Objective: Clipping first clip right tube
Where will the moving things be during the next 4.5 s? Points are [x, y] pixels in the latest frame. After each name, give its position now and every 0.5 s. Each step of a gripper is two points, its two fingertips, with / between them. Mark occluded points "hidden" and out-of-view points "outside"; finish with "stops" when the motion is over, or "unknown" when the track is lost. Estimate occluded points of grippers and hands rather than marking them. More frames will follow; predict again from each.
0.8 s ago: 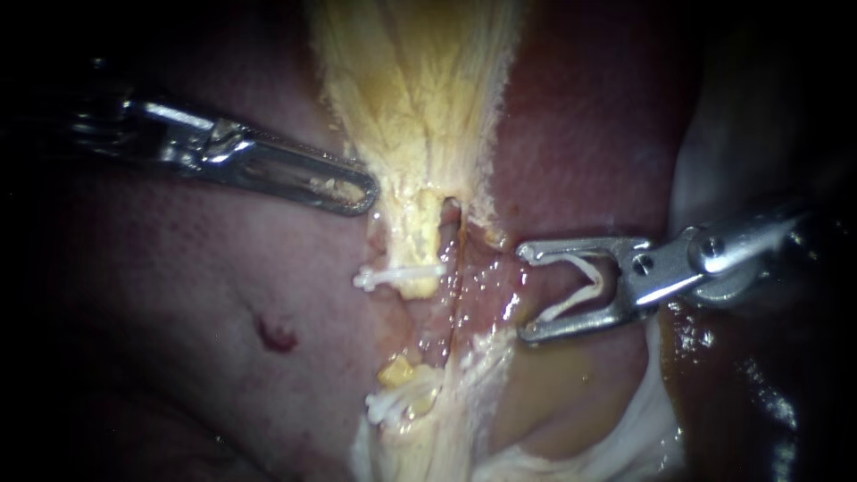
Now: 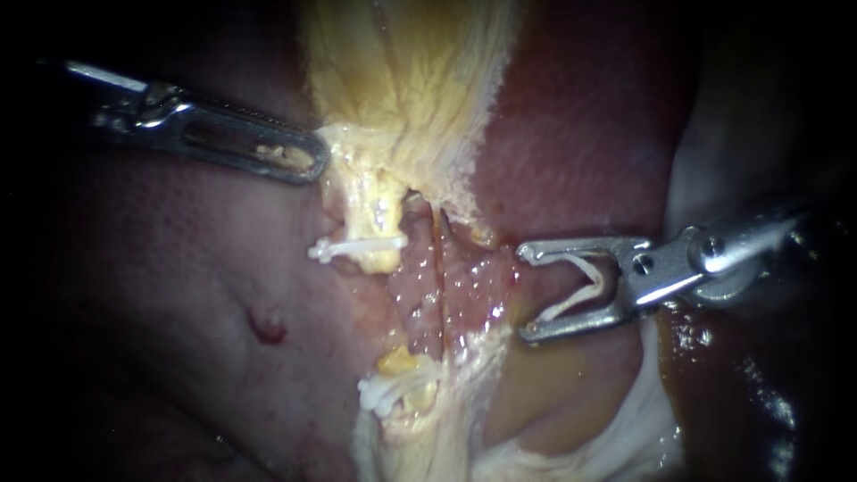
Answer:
white surgical clip: [565, 288] [554, 291] [510, 321] [493, 327] [476, 331] [461, 337] [456, 354] [451, 371] [449, 381] [450, 380]
right gripper: [520, 250]/[521, 336] [509, 256]/[509, 340] [467, 289]/[466, 367] [449, 297]/[451, 370] [430, 303]/[436, 372] [415, 308]/[421, 377] [407, 329]/[418, 398] [400, 349]/[414, 420] [395, 361]/[414, 431] [395, 360]/[415, 430]

